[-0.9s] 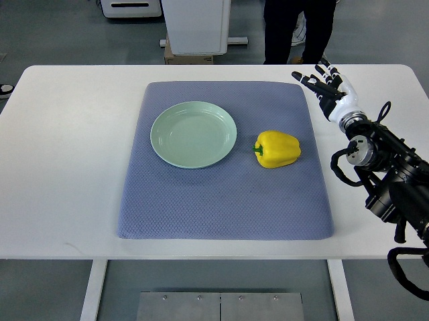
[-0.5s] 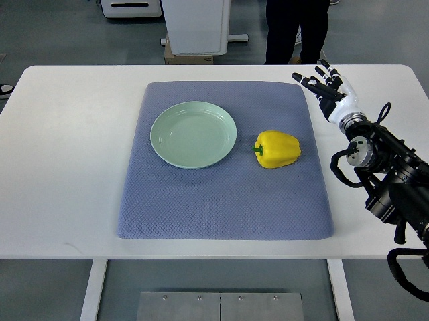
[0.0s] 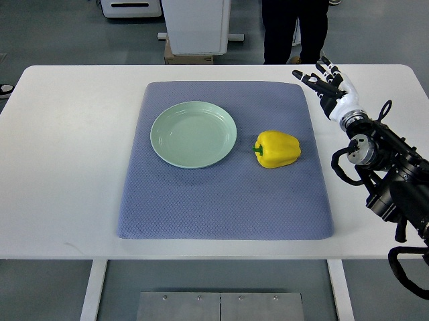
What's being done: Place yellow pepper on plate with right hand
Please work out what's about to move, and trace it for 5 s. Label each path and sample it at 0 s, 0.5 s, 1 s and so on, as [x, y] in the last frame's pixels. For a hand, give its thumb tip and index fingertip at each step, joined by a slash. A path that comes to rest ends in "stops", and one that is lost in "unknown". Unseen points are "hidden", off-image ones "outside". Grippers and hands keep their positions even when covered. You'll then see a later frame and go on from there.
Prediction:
right robot hand: [293, 72]/[316, 64] [294, 69]/[317, 61] [301, 64]/[325, 55] [301, 62]/[325, 50] [294, 65]/[314, 46] [293, 96]/[298, 53] [288, 128]/[278, 77] [284, 151]/[264, 99] [274, 164]/[253, 118] [271, 167]/[251, 131] [270, 161]/[257, 134]

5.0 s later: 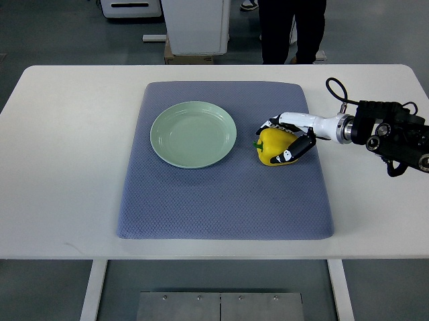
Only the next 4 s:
yellow bell pepper: [278, 146] [256, 131] [226, 133] [197, 135] [210, 131] stops
right robot hand: [270, 161]/[257, 134] [248, 146]/[235, 118] [219, 148]/[205, 120] [189, 150]/[176, 121] [203, 144]/[189, 109] [200, 139]/[190, 82] [198, 101]/[206, 47] [260, 63]/[282, 45] [296, 55]/[322, 43]

